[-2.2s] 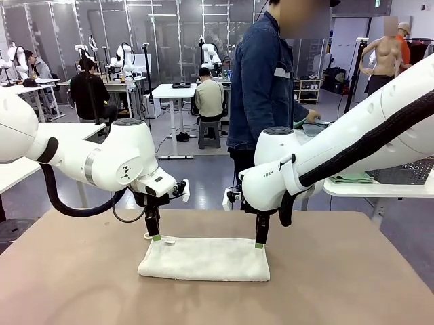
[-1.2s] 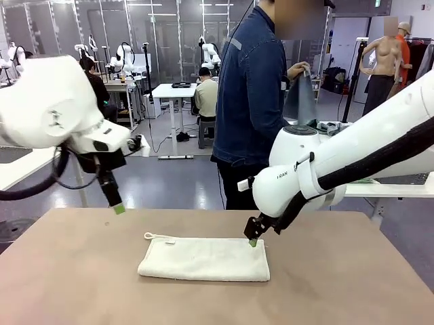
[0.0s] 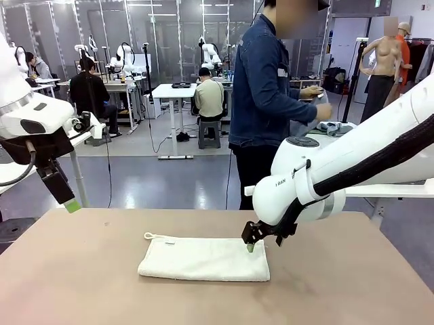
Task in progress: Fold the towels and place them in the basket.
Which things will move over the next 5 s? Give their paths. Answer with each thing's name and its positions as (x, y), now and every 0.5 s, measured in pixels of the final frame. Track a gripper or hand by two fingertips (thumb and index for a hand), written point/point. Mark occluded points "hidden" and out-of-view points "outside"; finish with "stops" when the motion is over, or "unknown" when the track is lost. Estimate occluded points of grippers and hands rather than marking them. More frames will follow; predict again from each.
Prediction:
white towel: (205, 259) (205, 259) (205, 259) (205, 259) (205, 259) (208, 259) (210, 259) (220, 259) (233, 258) (227, 257) (214, 258)
grey-blue towel: (309, 118) (342, 112) (313, 140) (310, 142) (308, 144) (311, 145) (311, 145) hidden hidden hidden hidden
hand on the left: (328, 106)/(332, 109) (348, 87)/(353, 91) (321, 131)/(323, 138) (322, 131)/(322, 138) (325, 131)/(325, 138) (334, 132)/(337, 138) (331, 134)/(335, 141) (327, 140)/(329, 147) outside outside outside
hand on the right: (319, 91)/(323, 90) (324, 84)/(328, 85) outside outside outside outside outside outside (298, 123)/(304, 122) outside outside
robot's left gripper: (73, 208)/(64, 186) (45, 185)/(34, 164) (20, 173)/(4, 155) (24, 175)/(8, 157) stops
robot's right gripper: (277, 244)/(250, 249) (285, 257)/(255, 258) (280, 259)/(251, 257) (279, 263)/(249, 262) (270, 267)/(258, 266) (263, 264)/(261, 264) (260, 263)/(259, 263) (266, 263)/(264, 262) (285, 242)/(284, 242) (260, 230)/(259, 230) (219, 237)/(217, 237)

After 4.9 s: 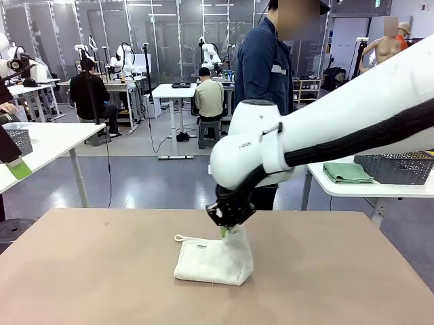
white towel: (216, 258) (210, 261) stops
hand on the left: outside outside outside outside outside outside (350, 171)/(353, 179) (308, 178)/(305, 187) (275, 184)/(267, 194) outside outside
robot's right gripper: (228, 234)/(226, 234) (198, 247)/(197, 247) (191, 246)/(188, 246) (203, 242)/(177, 239) (203, 240)/(176, 237) (207, 238)/(177, 234) (206, 238)/(176, 235) (206, 238)/(176, 235) (211, 238)/(181, 233) (239, 242)/(211, 229) (249, 260)/(225, 241)

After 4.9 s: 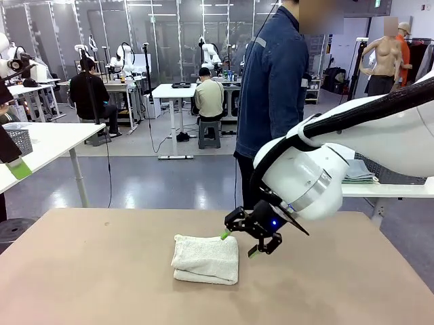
white towel: (206, 260) (206, 260) (206, 260) (206, 260) (203, 260) (200, 259) (200, 259) (210, 258) (248, 258) (301, 259) (355, 259)
light blue towel: hidden hidden hidden hidden (337, 115) (294, 129) (239, 149) (220, 167) (218, 183) (217, 199) (216, 214)
hand on the left: outside outside (269, 160)/(264, 167) (268, 156)/(262, 164) (256, 158)/(250, 165) (239, 154)/(238, 161) (221, 142)/(223, 149) (206, 148)/(205, 154) (198, 163)/(196, 169) (194, 175)/(192, 181) (191, 188)/(188, 194)
hand on the right: outside (311, 114)/(317, 114) (325, 121)/(331, 120) outside (337, 105)/(342, 102) (297, 115)/(301, 117) (240, 130)/(242, 136) (221, 149)/(224, 155) (227, 166)/(231, 172) (236, 179)/(240, 185) (245, 192)/(249, 198)
robot's right gripper: (247, 256)/(223, 238) (249, 270)/(226, 251) (243, 267)/(220, 249) (232, 265)/(219, 255) (224, 263)/(221, 261) (222, 263)/(220, 262) (221, 264)/(220, 263) (224, 262)/(223, 261) (270, 249)/(269, 248) (333, 252)/(331, 251) (377, 257)/(374, 256)

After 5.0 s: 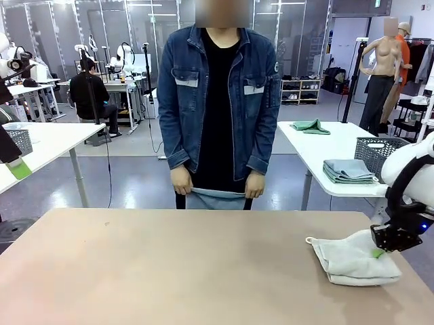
light blue towel: (216, 214) (206, 212) (195, 210) (190, 210) (194, 212) (200, 212) (206, 214) (204, 232) (201, 255) (198, 278) (197, 278)
hand on the left: (191, 188)/(188, 194) (179, 187)/(176, 193) (167, 187)/(163, 193) (161, 186)/(157, 192) (165, 187)/(162, 193) (170, 187)/(167, 194) (176, 188)/(172, 195) (167, 200)/(164, 209) (155, 214)/(153, 226) (143, 229)/(141, 243) (145, 228)/(146, 241)
hand on the right: (245, 192)/(249, 198) (235, 189)/(239, 194) (225, 185)/(229, 190) (219, 186)/(223, 192) (224, 186)/(227, 192) (230, 187)/(233, 193) (236, 190)/(240, 197) (241, 201)/(244, 210) (245, 214)/(246, 226) (249, 228)/(249, 242) (248, 227)/(249, 242)
robot's right gripper: (377, 257)/(374, 256) (392, 256)/(366, 251) (395, 251)/(368, 248) (395, 251)/(368, 248) (395, 251)/(368, 248) outside/(409, 216) outside/(429, 163) outside/(426, 150) stops

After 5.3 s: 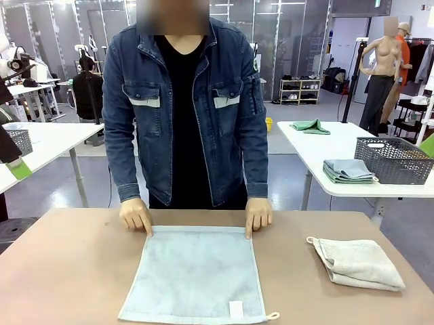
hand on the left: (149, 225)/(151, 236) (186, 209)/(188, 218) (223, 192)/(225, 200) (257, 176)/(259, 182) (268, 170)/(267, 177) (266, 174)/(262, 181) (269, 173)/(265, 179) outside outside outside outside
hand on the right: (248, 225)/(248, 239) (250, 202)/(253, 213) (253, 179)/(257, 187) (260, 154)/(266, 160) (280, 133)/(285, 136) (287, 125)/(294, 126) outside outside outside outside outside
robot's left gripper: (24, 175)/(8, 157) (24, 175)/(8, 157) (24, 175)/(8, 157) (24, 175)/(8, 157) (39, 180)/(40, 146) (76, 238)/(92, 199) (93, 259)/(109, 223) (91, 282)/(105, 245) (92, 281)/(106, 244) (92, 283)/(106, 246) (100, 305)/(113, 267)
robot's right gripper: outside/(425, 150) outside/(425, 150) outside/(425, 150) outside/(425, 149) (379, 126)/(370, 155) (280, 173)/(283, 208) (284, 228)/(293, 267) (286, 254)/(295, 293) (286, 253)/(295, 292) (278, 253)/(287, 291) (270, 264)/(277, 300)

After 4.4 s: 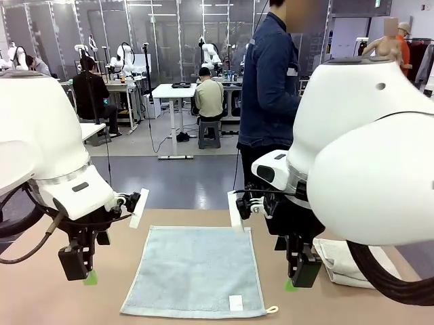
green towel: hidden hidden hidden (353, 96) (338, 143) (329, 144) (322, 144) stops
hand on the left: outside outside outside (363, 74)/(368, 80) (331, 132)/(331, 139) (315, 144)/(313, 151) (307, 142)/(303, 150) (319, 137)/(316, 144) (338, 133)/(337, 138) (341, 137)/(341, 143) (341, 143)/(340, 150)
robot's left gripper: (92, 281)/(106, 244) (98, 300)/(111, 262) (114, 309)/(126, 272) (121, 313)/(132, 278) (123, 320)/(133, 285) (127, 323)/(136, 289) outside/(136, 293) outside/(135, 297) outside/(133, 309) (130, 322)/(133, 311) (132, 315)/(132, 313)
robot's right gripper: (281, 252)/(291, 291) (271, 261)/(278, 297) (264, 269)/(270, 304) (259, 277)/(265, 311) (258, 285)/(264, 317) (255, 297)/outside (256, 303)/outside (258, 301)/outside (258, 304)/outside (258, 320)/(259, 322) (258, 314)/(259, 322)

